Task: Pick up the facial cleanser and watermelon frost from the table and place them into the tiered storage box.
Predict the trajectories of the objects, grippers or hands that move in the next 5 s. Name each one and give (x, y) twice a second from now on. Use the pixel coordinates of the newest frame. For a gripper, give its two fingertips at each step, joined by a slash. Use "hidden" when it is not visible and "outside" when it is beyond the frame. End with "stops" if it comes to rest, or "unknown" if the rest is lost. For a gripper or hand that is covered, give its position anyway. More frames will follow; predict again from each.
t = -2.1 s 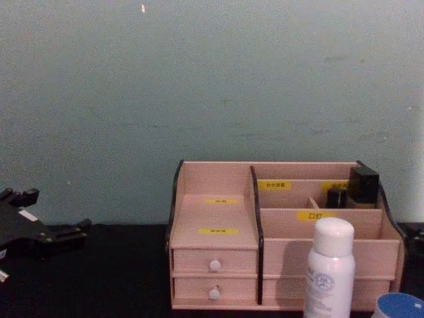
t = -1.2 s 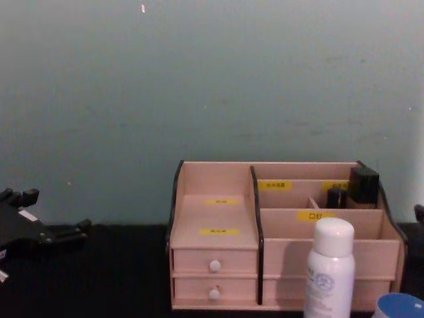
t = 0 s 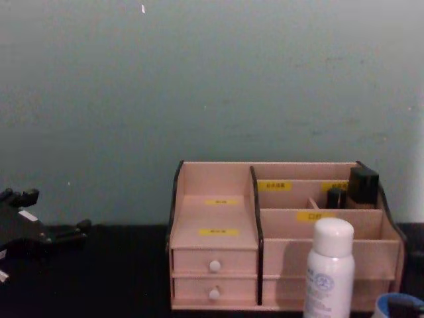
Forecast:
white spray bottle: (329, 286) (329, 286) (329, 286) (329, 286) (329, 286) (328, 286) (324, 231) (318, 162) (311, 139) (304, 148) (297, 163)
robot's right gripper: (391, 300)/(415, 255) (344, 293)/(368, 255) (314, 285)/(340, 253) (309, 284)/(336, 254) (310, 281)/(333, 256) (313, 276)/(329, 259) (313, 230)/(328, 213) (309, 129)/(328, 119) (298, 124)/(318, 116) (293, 134)/(313, 127) (285, 150)/(304, 143)

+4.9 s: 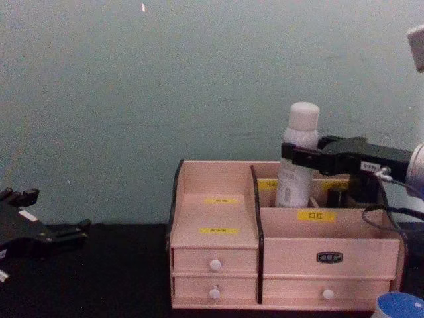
white spray bottle: (297, 158) (295, 182) (295, 187) stops
robot's right gripper: (287, 145)/(306, 138) (282, 172)/(301, 163) (283, 178)/(302, 169) (280, 179)/(306, 168) (279, 173)/(313, 159) (311, 144)/(346, 129) (384, 203)/(415, 183) (412, 291)/outside (399, 315)/outside outside/(419, 295) outside/(417, 295)

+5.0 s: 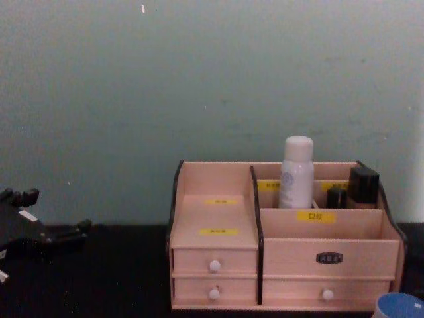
frosted jar with blue lid: (397, 317) (396, 317) (395, 317) (381, 311) (320, 240) (261, 197) (227, 191) (209, 191) (211, 197) (213, 199) (212, 202)
robot's right gripper: outside/(417, 295) outside/(415, 296) outside/(411, 299) (379, 303)/(399, 282) (319, 223)/(337, 205) (257, 179)/(278, 163) (219, 170)/(241, 156) (199, 174)/(222, 162) (201, 181)/(225, 169) (204, 184)/(228, 172) (202, 185)/(229, 171)

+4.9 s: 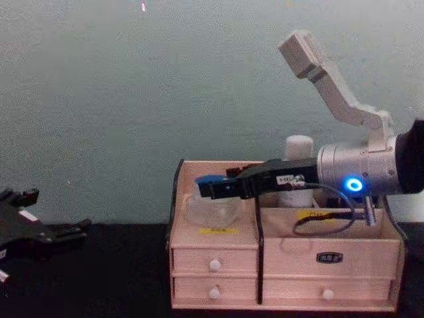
robot's right gripper: (203, 185)/(228, 172) (199, 187)/(233, 170) (205, 164)/(239, 147) (243, 175)/(276, 158) (384, 178)/outside outside outside stops

